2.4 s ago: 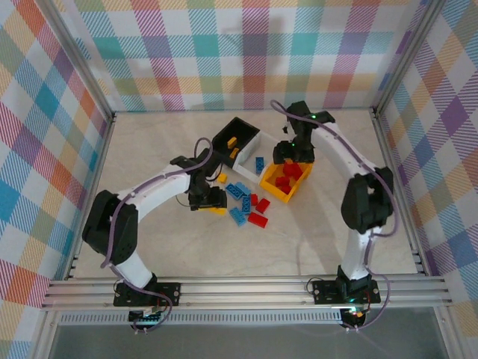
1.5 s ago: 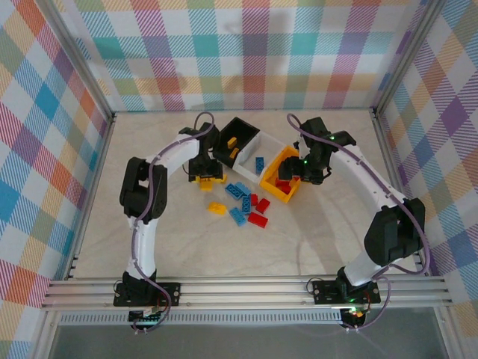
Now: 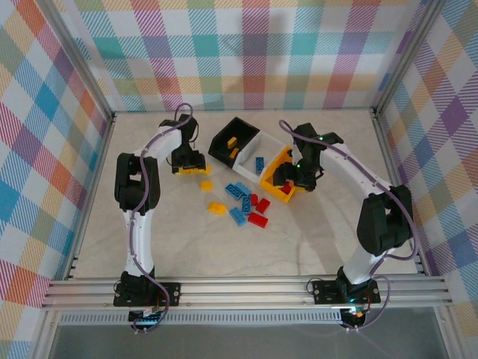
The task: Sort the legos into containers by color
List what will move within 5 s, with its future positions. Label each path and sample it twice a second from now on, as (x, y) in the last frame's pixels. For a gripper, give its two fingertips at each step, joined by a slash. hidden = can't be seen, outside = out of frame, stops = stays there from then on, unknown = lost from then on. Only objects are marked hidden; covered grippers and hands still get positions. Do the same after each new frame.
small yellow brick: (206, 185) (206, 185) (206, 185) (208, 177) (214, 157) (219, 137) (224, 140) (227, 147) stops
robot's left gripper: (182, 173)/(199, 171) (190, 180)/(209, 177) (199, 187)/(218, 186) (197, 187)/(214, 186) (199, 186)/(209, 186) (212, 140)/(222, 138) (220, 143)/(234, 139) (203, 168)/(221, 167) (201, 198)/(224, 199) (204, 202)/(225, 206) (206, 204)/(227, 209)
robot's right gripper: (277, 186)/(295, 190) (274, 185)/(292, 189) (273, 192)/(291, 195) (273, 192)/(291, 195) (273, 191)/(291, 194) (277, 195)/(295, 198) (277, 194)/(295, 197) (273, 202)/(292, 204) (267, 207)/(285, 209) stops

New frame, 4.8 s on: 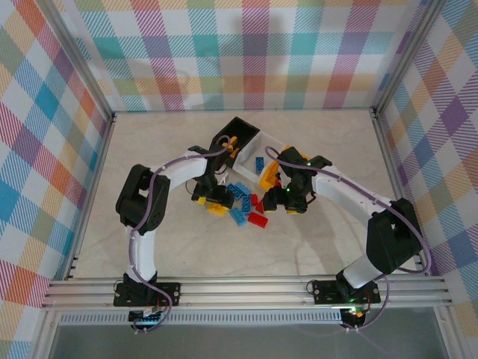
wide yellow brick: (217, 209) (215, 209) (216, 187) (219, 164) (227, 150) hidden (225, 150) stops
robot's left gripper: (206, 204)/(227, 208) (206, 205)/(224, 209) (206, 205)/(221, 208) (212, 158)/(227, 158) (221, 144)/(238, 143) (214, 150)/(236, 149) (190, 176)/(215, 175) (181, 187)/(208, 186) (181, 189)/(208, 188) (183, 195)/(210, 193) (206, 207)/(231, 206)
robot's right gripper: (267, 210)/(286, 212) (268, 211)/(287, 212) (269, 213)/(288, 214) (269, 212)/(288, 213) (266, 206)/(285, 207) (259, 209)/(276, 208) (255, 207)/(271, 208) (256, 204)/(269, 204) (266, 209)/(275, 209) (269, 189)/(278, 189) (277, 171)/(291, 172)

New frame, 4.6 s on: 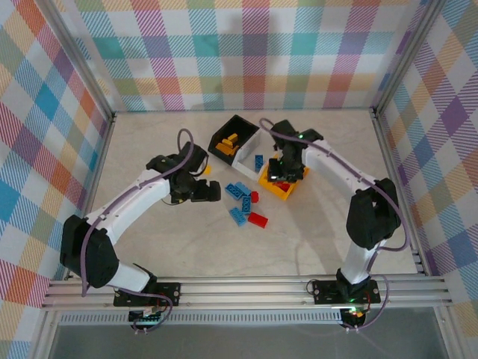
long red brick: (258, 220) (258, 220) (258, 220) (258, 220) (259, 219) (272, 198) (290, 172) (291, 174) hidden hidden (291, 174)
blue brick: (234, 191) (234, 191) (234, 191) (234, 191) (234, 191) (234, 191) (234, 191) (234, 191) (234, 191) (232, 194) (224, 202)
robot's left gripper: (188, 198)/(214, 197) (206, 208)/(232, 206) (193, 211)/(219, 205) (184, 218)/(209, 211) (182, 218)/(207, 210) (184, 219)/(209, 212) (199, 215)/(224, 210) (208, 206)/(232, 201) (219, 197)/(240, 191) (220, 196)/(238, 192) (205, 207)/(224, 206)
robot's right gripper: (273, 180)/(282, 181) (275, 174)/(289, 174) (260, 225)/(271, 215) (256, 226)/(265, 213) (258, 221)/(264, 212) (261, 201)/(268, 197) (277, 169)/(287, 169) (279, 172)/(295, 172) (276, 189)/(291, 190) (276, 189)/(292, 189) (277, 193)/(293, 193)

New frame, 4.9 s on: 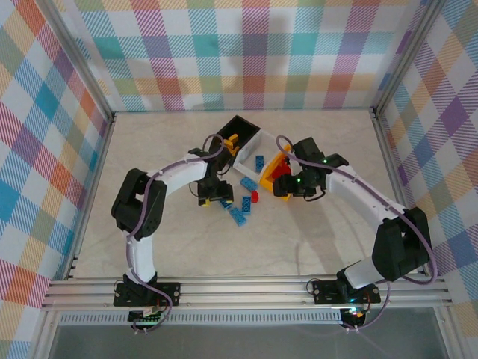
blue brick: (225, 202) (222, 204) (219, 205) (227, 185) (246, 154) (254, 153) (255, 153) (255, 153) (255, 153) hidden (255, 153)
blue brick: (246, 204) (246, 204) (246, 204) (246, 204) (246, 204) (246, 204) (246, 204) (246, 203) (245, 203) (242, 193) (248, 169)
robot's left gripper: (210, 205)/(227, 202) (204, 204)/(225, 201) (210, 208)/(225, 206) (217, 198)/(225, 197) (250, 148)/(257, 146) (246, 158)/(261, 155) (206, 202)/(223, 200) (186, 215)/(205, 211) (175, 224)/(194, 219) (174, 225)/(193, 220) (184, 225)/(203, 219)
robot's right gripper: (277, 192)/(292, 192) (276, 195)/(291, 196) (275, 197)/(289, 197) (276, 196)/(290, 197) (280, 199)/(295, 199) (279, 202)/(294, 202) (256, 214)/(271, 213) (243, 206)/(258, 208) (239, 205)/(251, 207) (239, 205)/(245, 205) (251, 156)/(257, 157)

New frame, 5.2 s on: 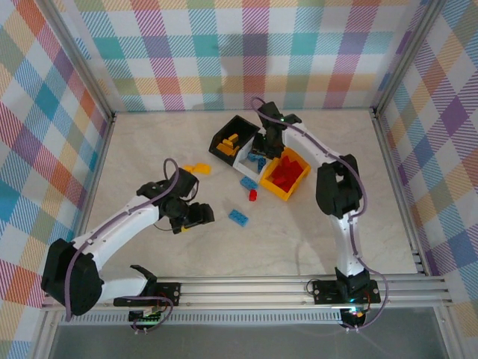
light blue brick: (238, 218) (238, 218) (238, 218) hidden hidden hidden hidden (240, 189) (232, 195) (220, 203) (220, 203)
robot's left gripper: (190, 228)/(210, 221) (216, 220)/(238, 214) (226, 213)/(248, 213) (226, 213)/(247, 220) (225, 213)/(242, 220) (225, 213)/(241, 220) (228, 188)/(247, 190) (222, 187)/(241, 186) (212, 192)/(231, 192) (196, 193)/(218, 192) (185, 202)/(209, 201)
robot's right gripper: (255, 154)/(262, 156) (259, 161)/(270, 163) (276, 190)/(291, 194) (276, 190)/(292, 195) (276, 190)/(291, 195) (276, 191)/(291, 195) (276, 191)/(291, 196) (275, 192)/(291, 197) (274, 193)/(288, 197) (249, 193)/(263, 194) (245, 191)/(258, 192)

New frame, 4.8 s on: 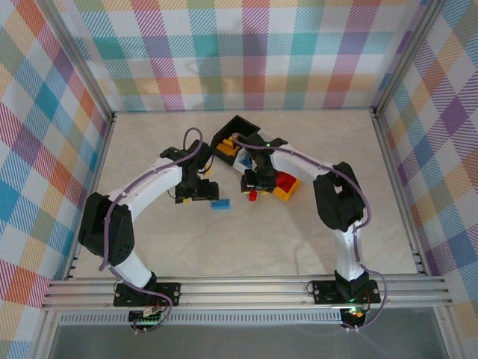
small red brick: (252, 195) (266, 186) (279, 177) (293, 168) (293, 170) (293, 171) hidden hidden hidden hidden hidden
robot's left gripper: (188, 201)/(212, 199) (182, 201)/(205, 200) (193, 195)/(216, 200) (218, 189)/(230, 206) (223, 194)/(227, 214) (221, 197)/(223, 205) (226, 198)/(229, 203) (251, 146)/(255, 150) (253, 146)/(269, 158) (188, 154)/(214, 161) (166, 190)/(193, 192)
robot's right gripper: (246, 192)/(260, 193) (245, 194)/(254, 194) (253, 189)/(259, 189) (283, 166)/(289, 167) (283, 166)/(296, 168) (287, 168)/(301, 171) (287, 177)/(301, 180) (288, 184)/(301, 187) (279, 190)/(292, 193) (247, 191)/(259, 191) (241, 182)/(252, 182)

